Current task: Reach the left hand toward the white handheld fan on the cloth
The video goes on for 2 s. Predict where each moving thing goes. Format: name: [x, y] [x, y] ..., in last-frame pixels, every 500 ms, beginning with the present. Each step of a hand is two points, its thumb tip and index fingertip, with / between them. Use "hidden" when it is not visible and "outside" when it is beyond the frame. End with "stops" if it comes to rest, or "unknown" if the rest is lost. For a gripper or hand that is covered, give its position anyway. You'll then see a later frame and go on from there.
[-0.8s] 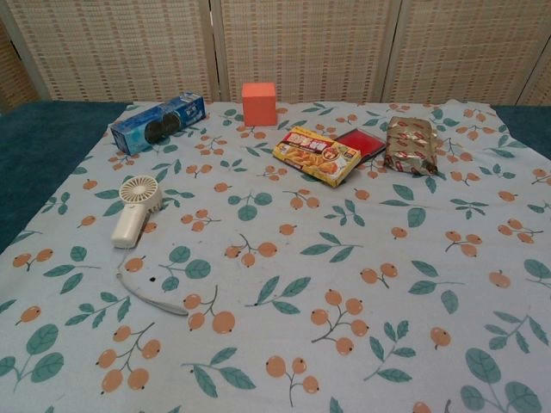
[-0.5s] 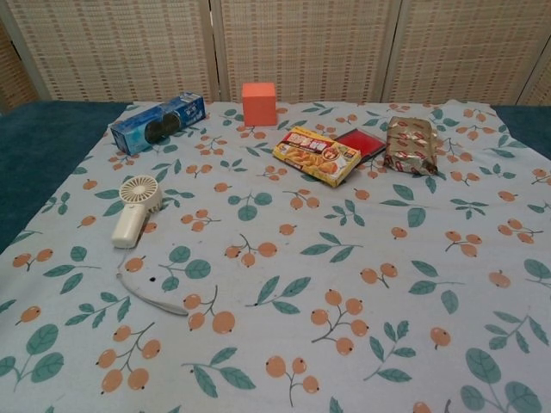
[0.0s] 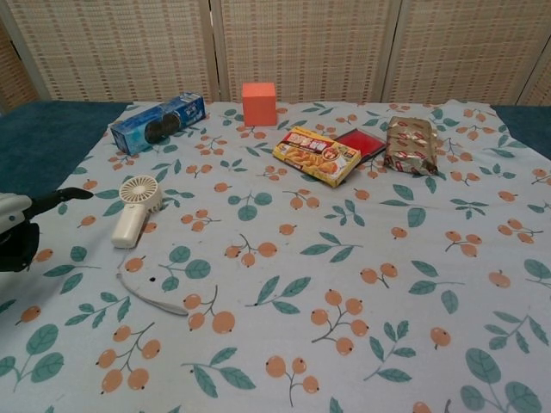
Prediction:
left robot hand: [35, 228]/[91, 195] [65, 228]/[115, 200] [83, 228]/[131, 200] [85, 234]/[133, 204] [86, 238]/[134, 207]

